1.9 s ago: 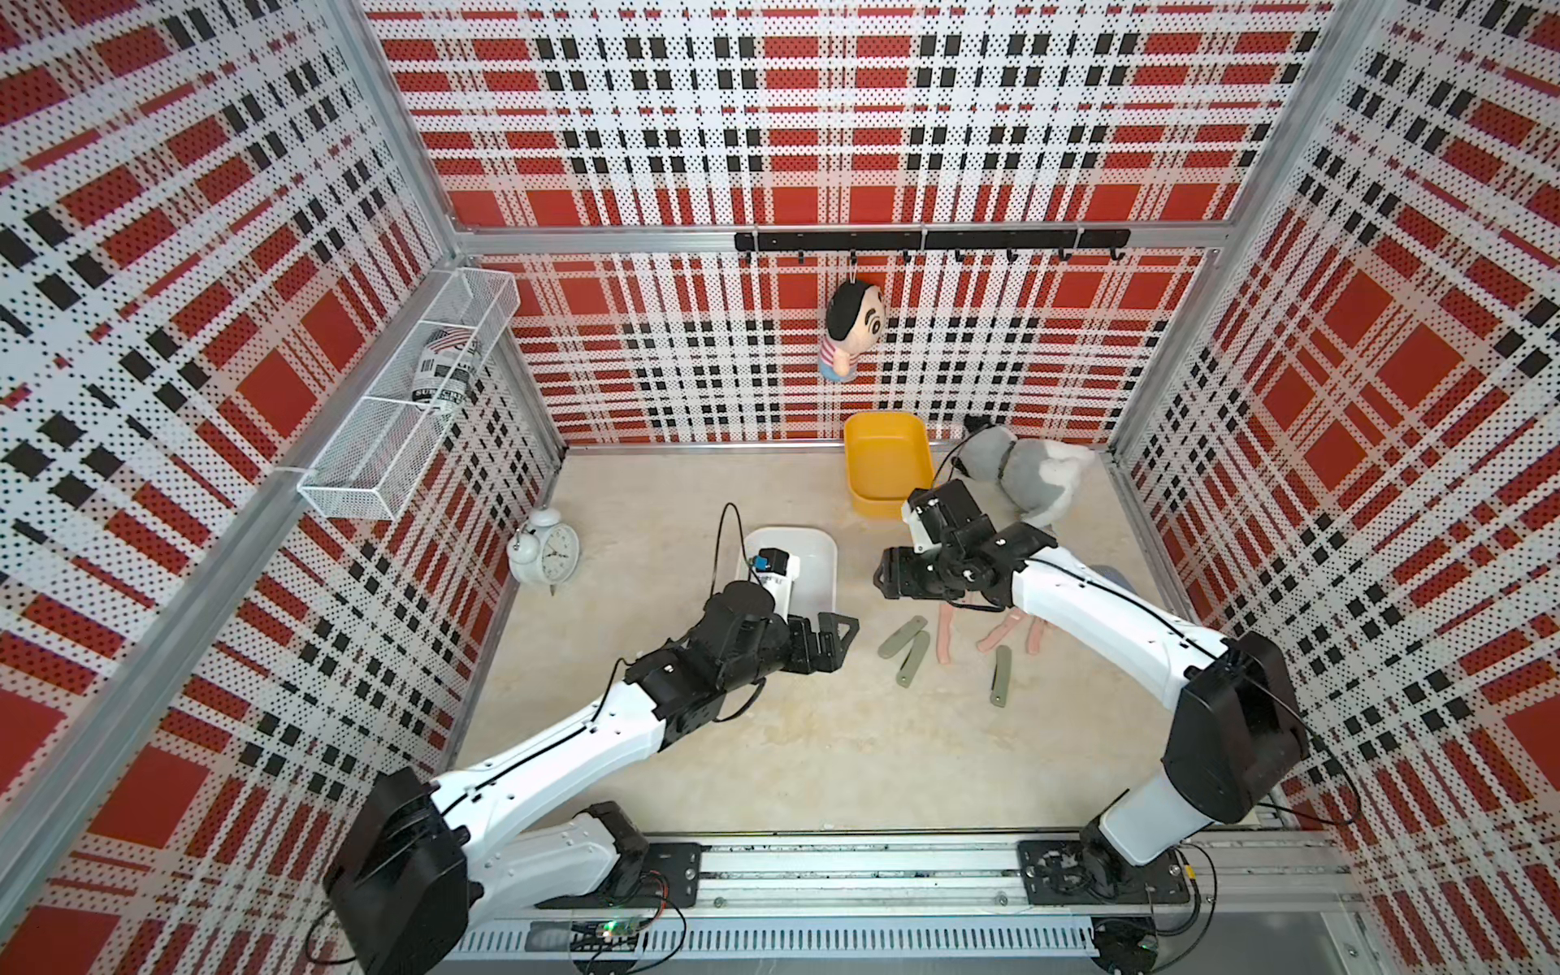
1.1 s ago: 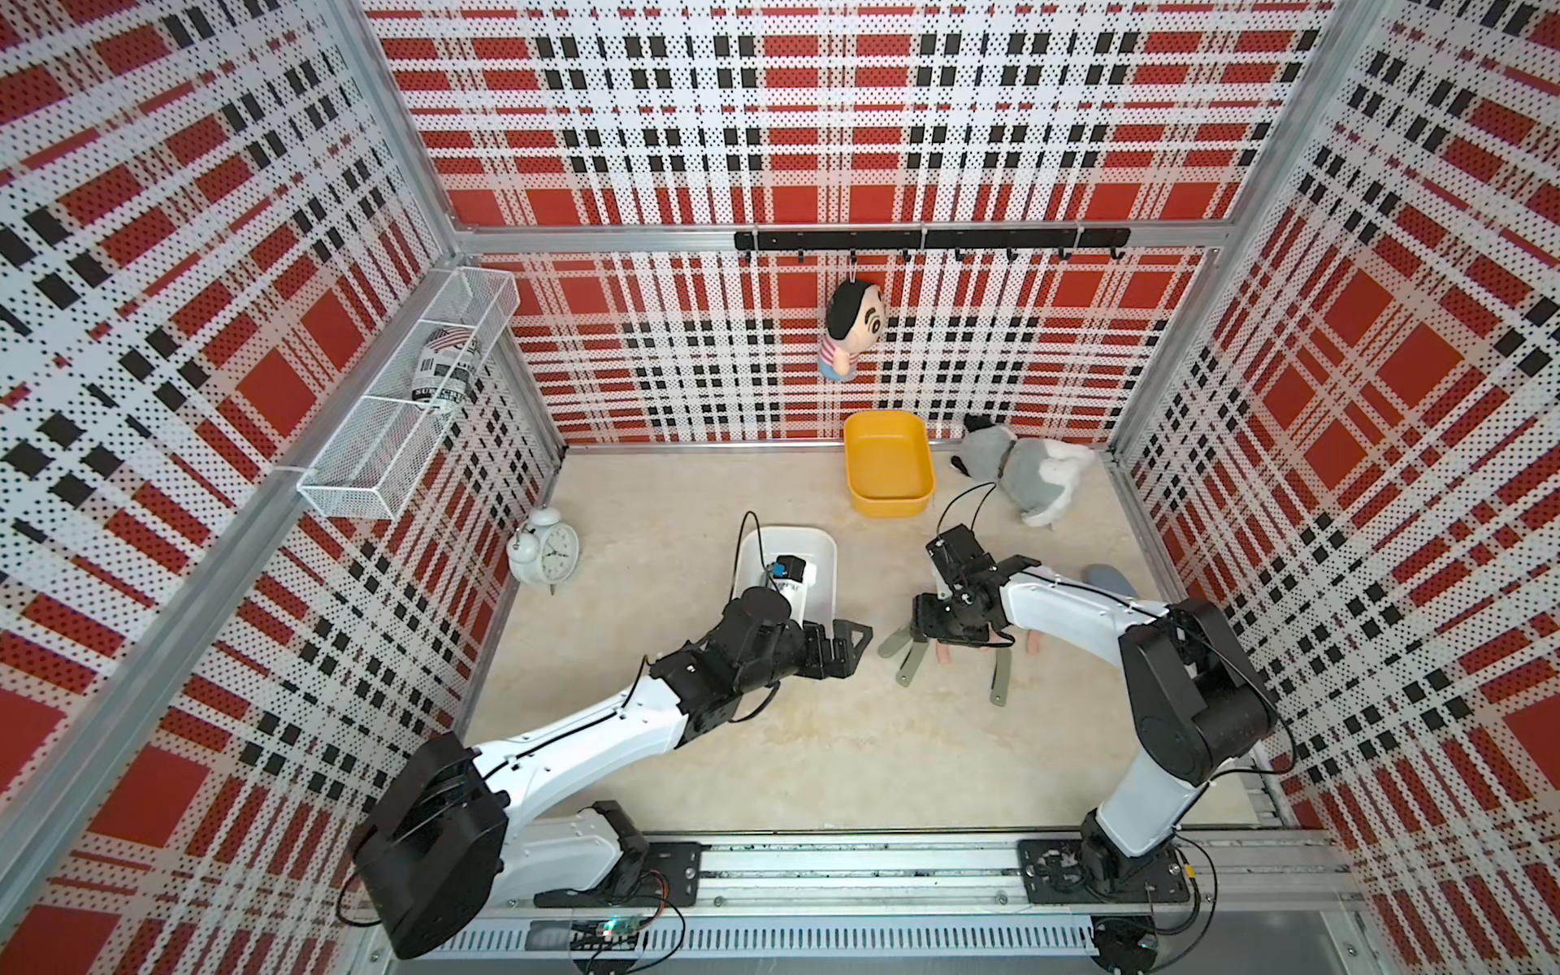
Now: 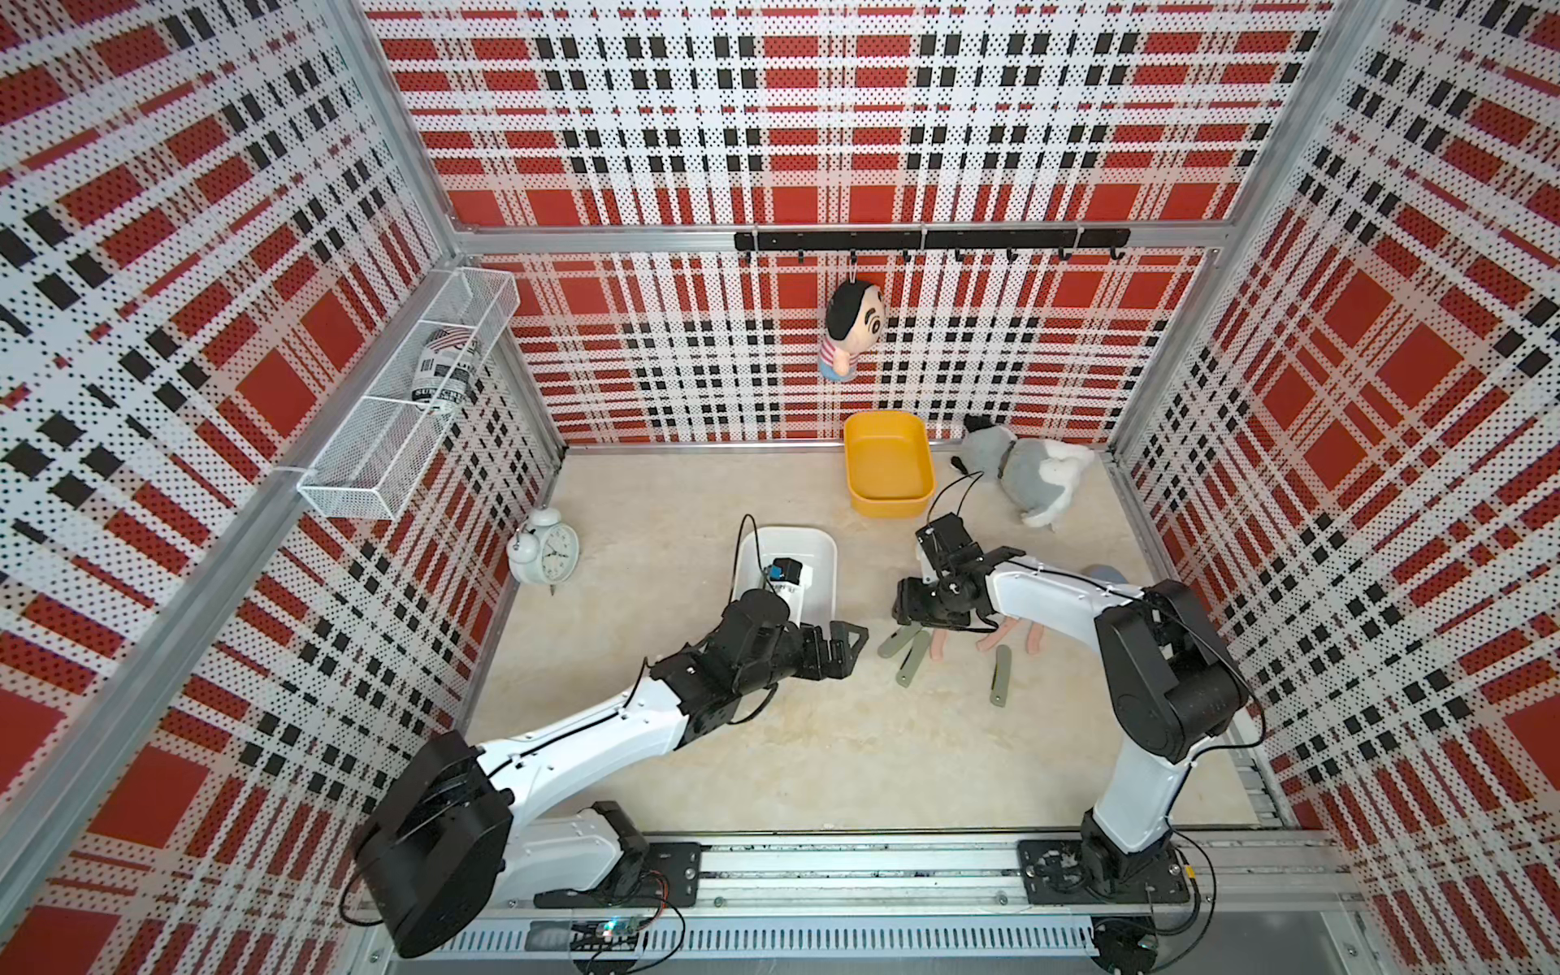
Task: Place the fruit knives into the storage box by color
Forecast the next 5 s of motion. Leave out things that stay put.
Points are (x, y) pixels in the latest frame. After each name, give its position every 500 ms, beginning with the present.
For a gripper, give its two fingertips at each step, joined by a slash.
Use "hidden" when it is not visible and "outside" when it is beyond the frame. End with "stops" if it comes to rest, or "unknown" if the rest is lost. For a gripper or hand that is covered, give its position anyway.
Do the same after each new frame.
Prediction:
green folding fruit knife: (902, 636) (899, 636) (885, 639) (873, 639) (870, 639) (870, 639) hidden hidden hidden hidden hidden
robot's left gripper: (814, 630)/(867, 634) (812, 631)/(864, 635) (800, 632)/(853, 635) (789, 632)/(841, 633) (785, 631)/(837, 632) (784, 631)/(836, 631) (783, 632)/(835, 632) (784, 633)/(835, 633) (787, 656)/(839, 658) (789, 673)/(844, 678) (786, 669)/(840, 672)
robot's right gripper: (894, 613)/(927, 618) (894, 623)/(928, 627) (868, 621)/(901, 623) (846, 623)/(879, 621) (854, 640)/(888, 633) (858, 662)/(887, 652) (867, 661)/(884, 655) (879, 659)/(893, 655) stops

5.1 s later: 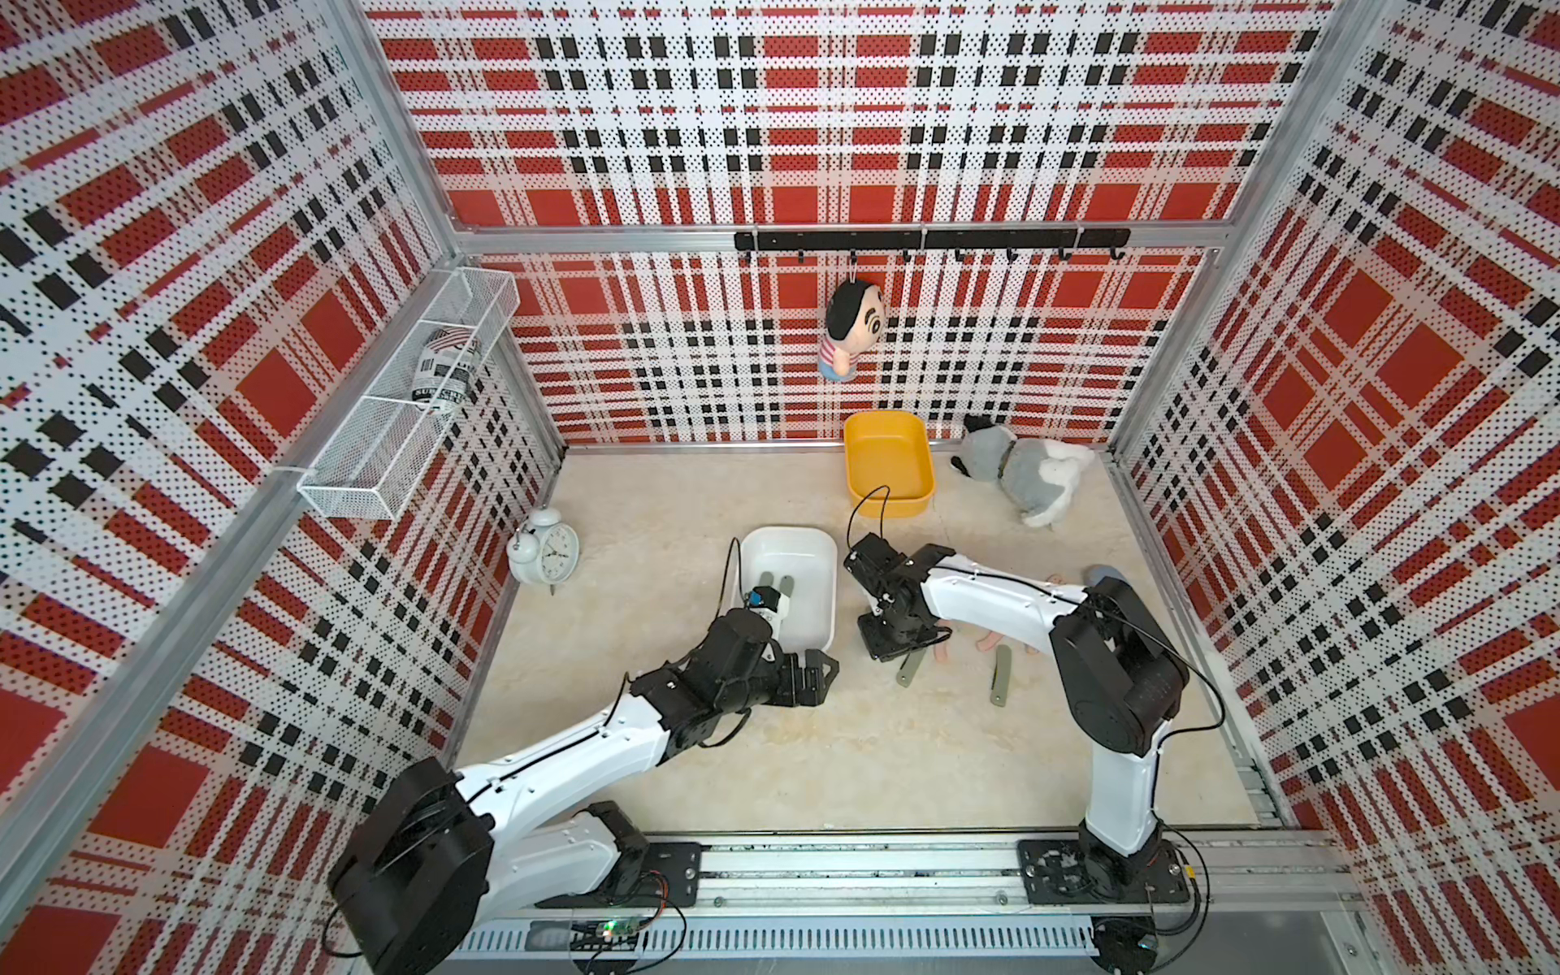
robot's left gripper: (783, 665)/(837, 667) (767, 638)/(819, 636) (745, 617)/(798, 612) (737, 616)/(790, 609) (739, 616)/(791, 609) (739, 616)/(791, 609) (732, 618)/(785, 610) (761, 607)/(814, 606) (823, 635)/(872, 641) stops
robot's right gripper: (881, 652)/(895, 647) (870, 621)/(884, 617) (836, 576)/(849, 571) (794, 584)/(806, 581) (777, 594)/(790, 592) (774, 605)/(791, 602) (766, 594)/(799, 590) (815, 561)/(852, 558) (890, 620)/(930, 620) (898, 670)/(934, 670) (894, 672)/(931, 672)

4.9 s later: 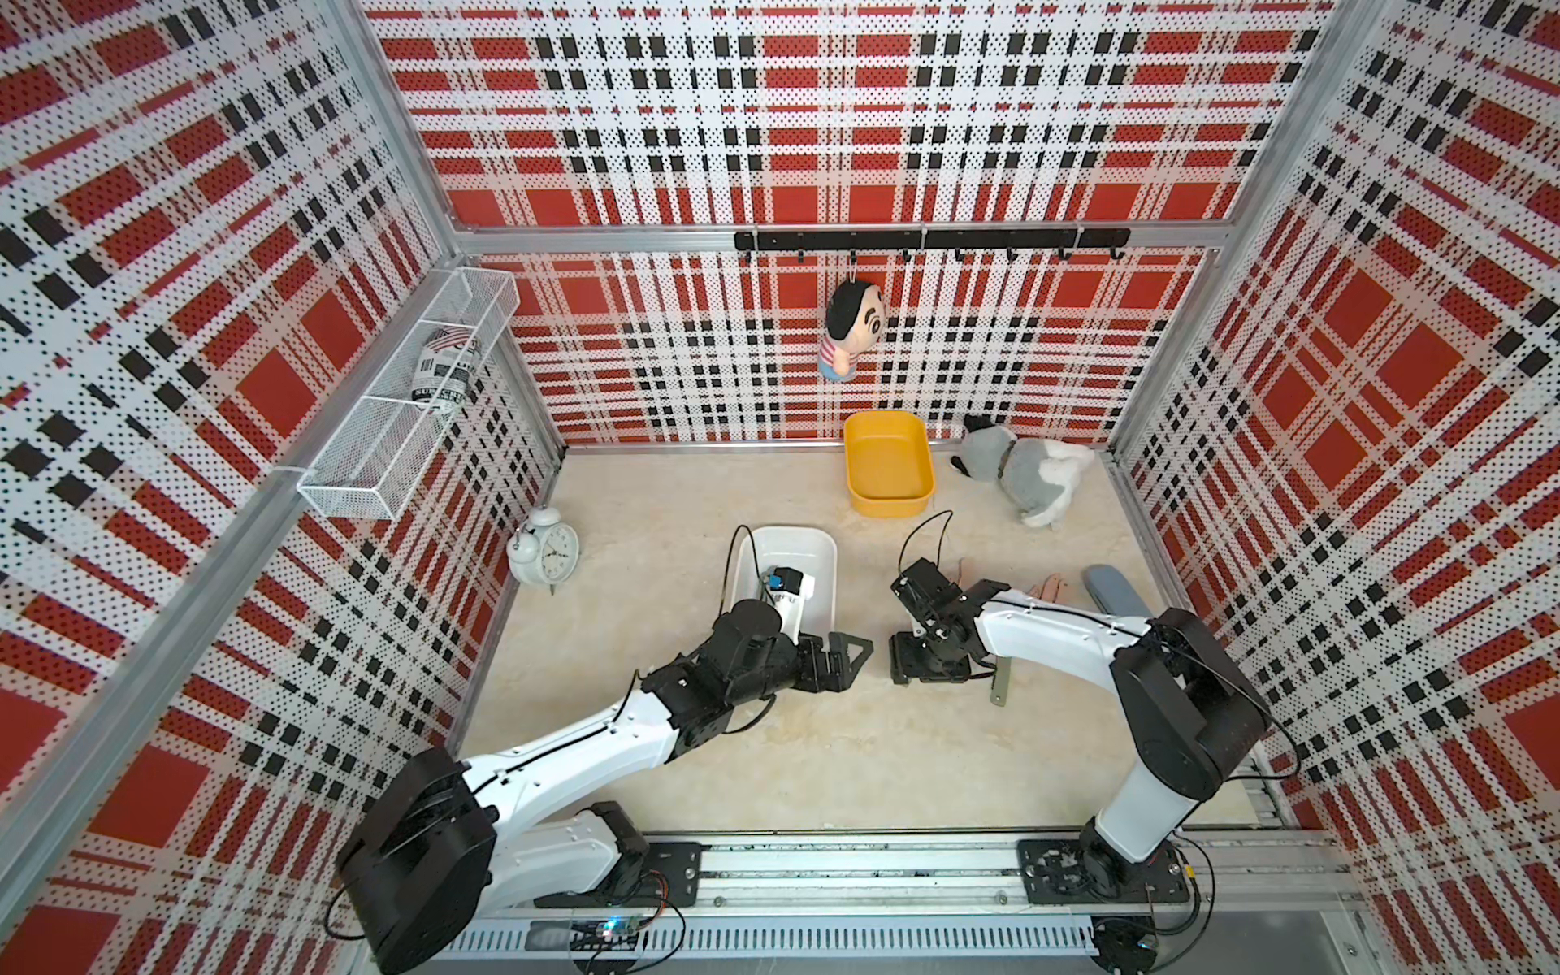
green folding fruit knife: (914, 658) (911, 658) (907, 656) (905, 654) (903, 653) (902, 653) (902, 653) (897, 643) (877, 616) (827, 574) (802, 584)
robot's left gripper: (823, 643)/(872, 648) (812, 667)/(864, 672) (811, 668)/(864, 673) (810, 668)/(863, 673) (809, 668)/(862, 673) (806, 667)/(859, 672) (799, 665)/(852, 668) (783, 655)/(835, 654) (764, 647)/(817, 643) (744, 632)/(797, 625) (742, 630)/(793, 621)
robot's right gripper: (894, 674)/(931, 674) (890, 663)/(928, 663) (883, 648)/(919, 647) (889, 640)/(916, 636) (890, 641)/(914, 636) (884, 639)/(904, 634) (888, 637)/(901, 633) (885, 630)/(898, 627) (872, 595)/(884, 592) (815, 541)/(827, 538) (787, 560)/(799, 558)

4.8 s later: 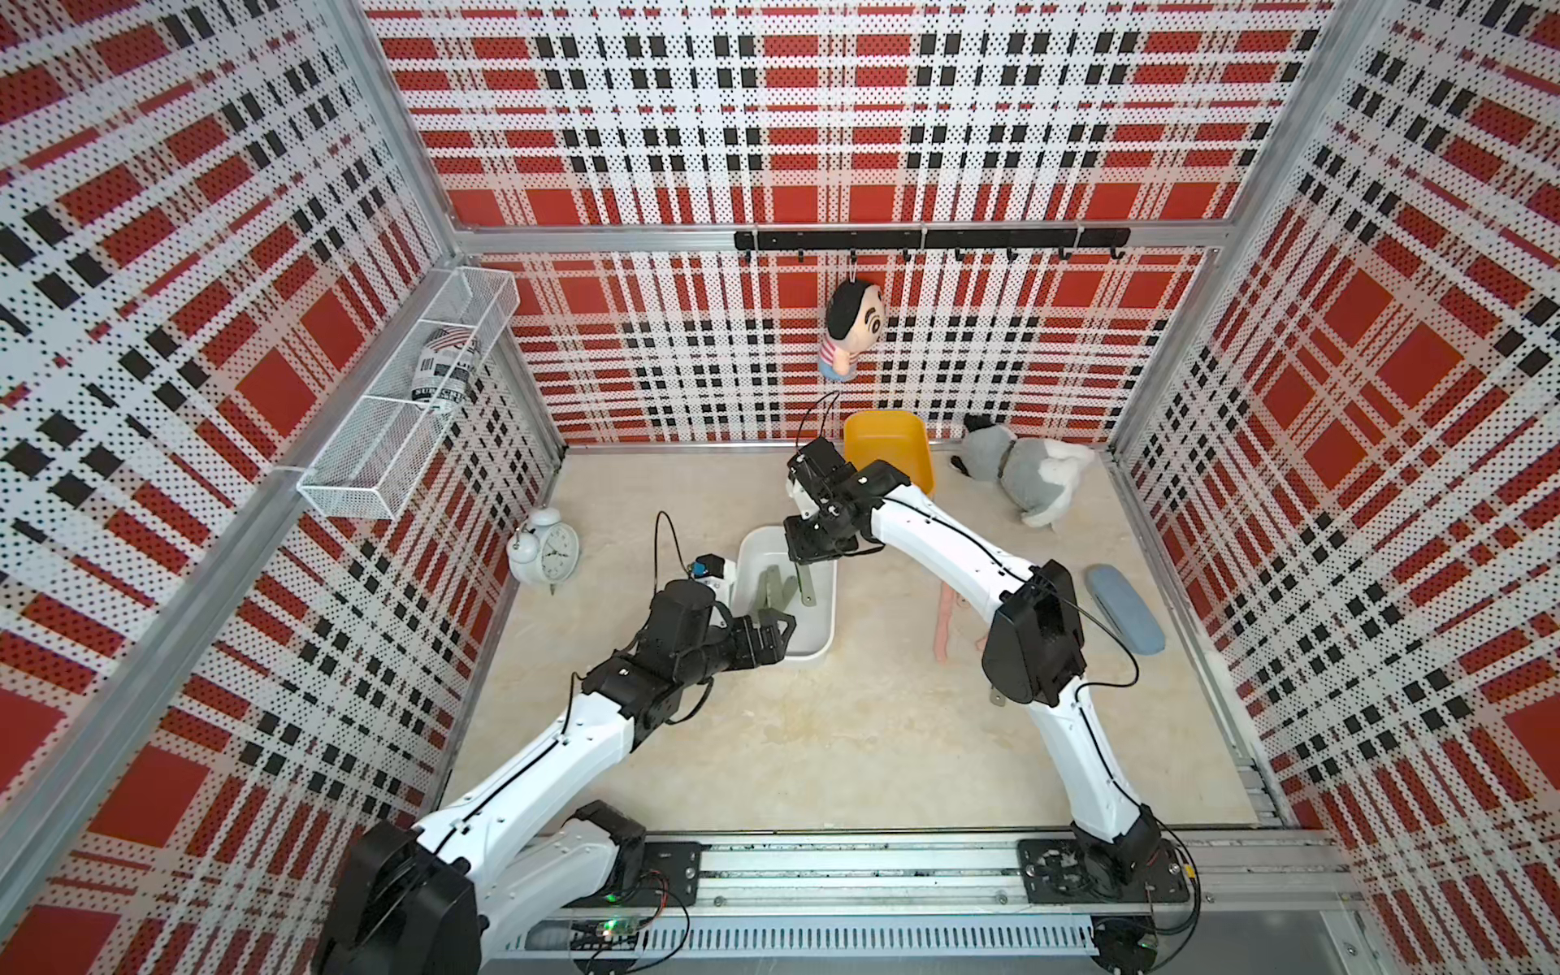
robot's left gripper: (742, 630)/(793, 623) (743, 627)/(793, 618) (743, 627)/(793, 619) (743, 623)/(793, 615) (782, 608)/(833, 609) (869, 625)/(918, 635) (897, 633)/(944, 646) (896, 635)/(943, 648) (885, 633)/(932, 645) (883, 629)/(930, 641) (874, 628)/(921, 638)
robot's right gripper: (793, 555)/(805, 553) (787, 576)/(799, 575) (783, 580)/(799, 579) (777, 572)/(809, 569) (818, 550)/(853, 548) (919, 607)/(958, 607) (978, 659)/(1016, 664) (994, 663)/(1027, 669) (989, 665)/(1020, 669) (992, 662)/(1018, 666) (992, 654)/(1010, 657)

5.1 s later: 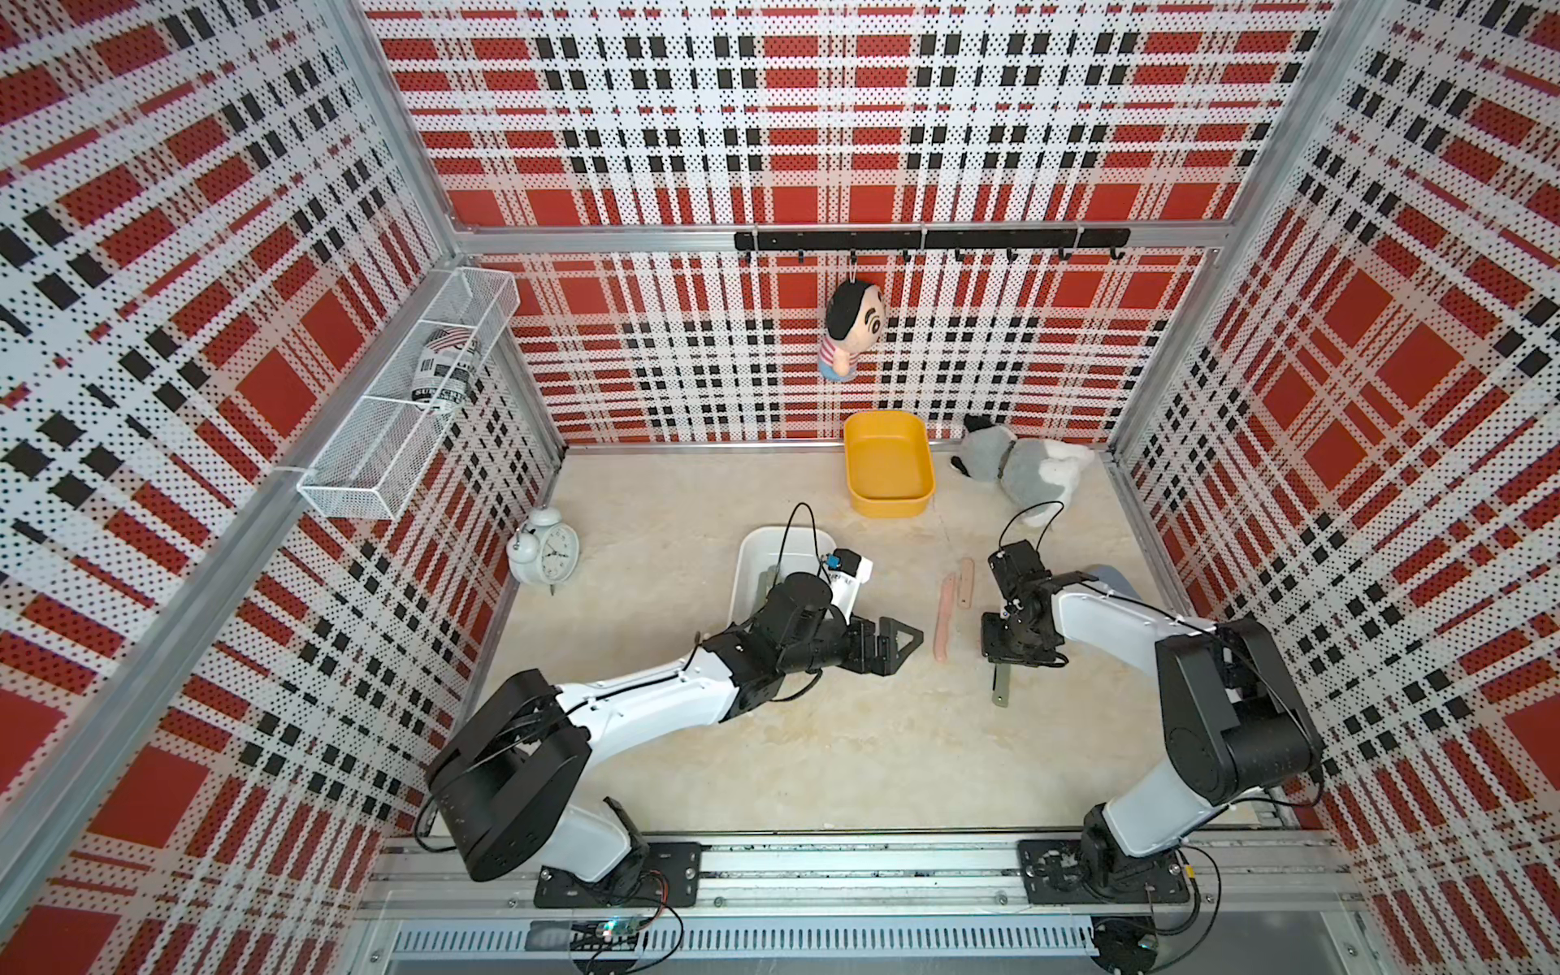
green folding fruit knife: (1002, 675) (998, 674) (994, 673) (973, 643) (921, 602) (831, 578) (790, 592) (787, 600) (789, 611) stops
robot's left gripper: (874, 627)/(921, 637) (871, 629)/(918, 638) (862, 623)/(909, 632) (851, 626)/(899, 633) (809, 617)/(860, 619) (773, 630)/(825, 627) (756, 649)/(808, 643) (755, 645)/(807, 638) (751, 640)/(803, 633) (713, 570)/(768, 557) (703, 583)/(747, 571)
robot's right gripper: (992, 654)/(1010, 657) (994, 655)/(1008, 656) (987, 652)/(1001, 653) (965, 618)/(978, 619) (912, 578)/(925, 578) (822, 553)/(834, 552) (785, 571)/(796, 570) (781, 579)/(795, 578) (769, 574)/(800, 572) (793, 515)/(827, 515) (837, 581)/(869, 582)

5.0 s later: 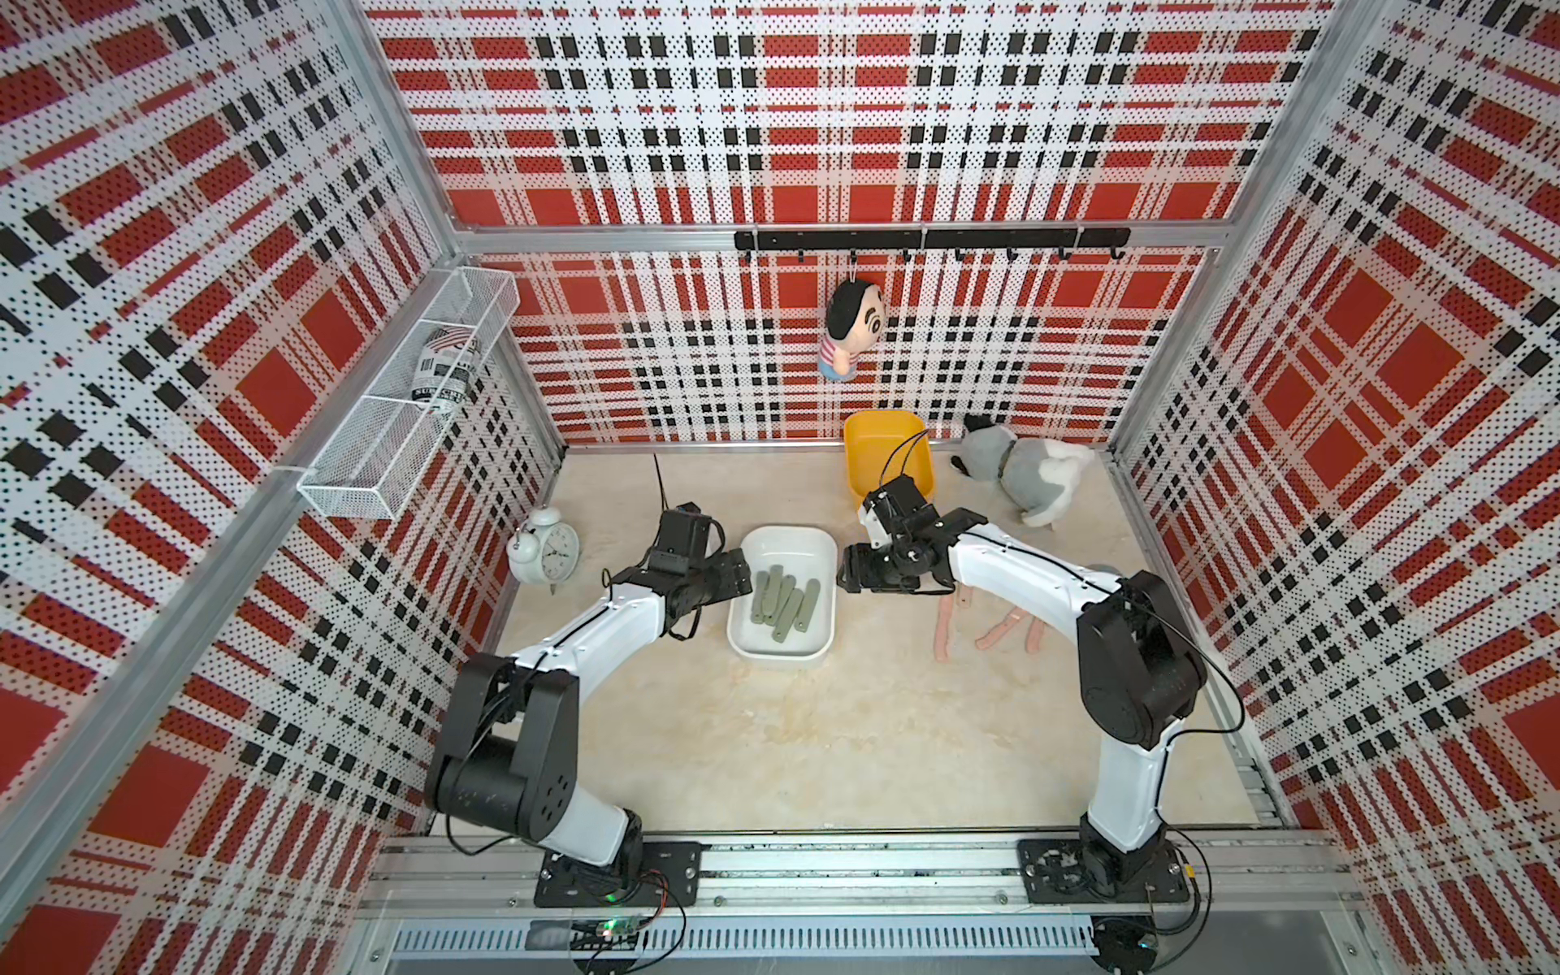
green folding fruit knife: (770, 592) (770, 594) (769, 594) (759, 592) (736, 590) (736, 590) (736, 590) hidden hidden hidden (736, 590)
green folding fruit knife: (807, 604) (807, 606) (806, 606) (796, 602) (775, 595) stops
green folding fruit knife: (790, 614) (790, 616) (788, 616) (777, 612) (758, 607) stops
green folding fruit knife: (760, 595) (760, 596) (759, 596) (747, 595) (726, 595) hidden hidden hidden hidden hidden hidden
green folding fruit knife: (782, 600) (782, 601) (780, 601) (768, 598) (746, 595) stops
white storage box: (785, 592) (785, 592) (783, 592) (772, 590) (753, 585) stops
robot's left gripper: (703, 583)/(747, 571) (728, 585)/(757, 579) (715, 581)/(740, 576) (707, 583)/(730, 578) (680, 587)/(706, 581) (675, 520)/(734, 506) (803, 499)/(857, 498) (824, 526)/(875, 528) (820, 536)/(869, 537) (810, 539)/(860, 539) (800, 540)/(849, 539)
robot's right gripper: (837, 581)/(869, 582) (810, 589)/(839, 591) (802, 593)/(830, 594) (831, 596)/(860, 599) (847, 556)/(878, 561) (897, 499)/(929, 508) (916, 476)/(945, 486) (916, 472)/(936, 479) (924, 481)/(931, 483) (927, 488)/(930, 489) (924, 495)/(928, 496)

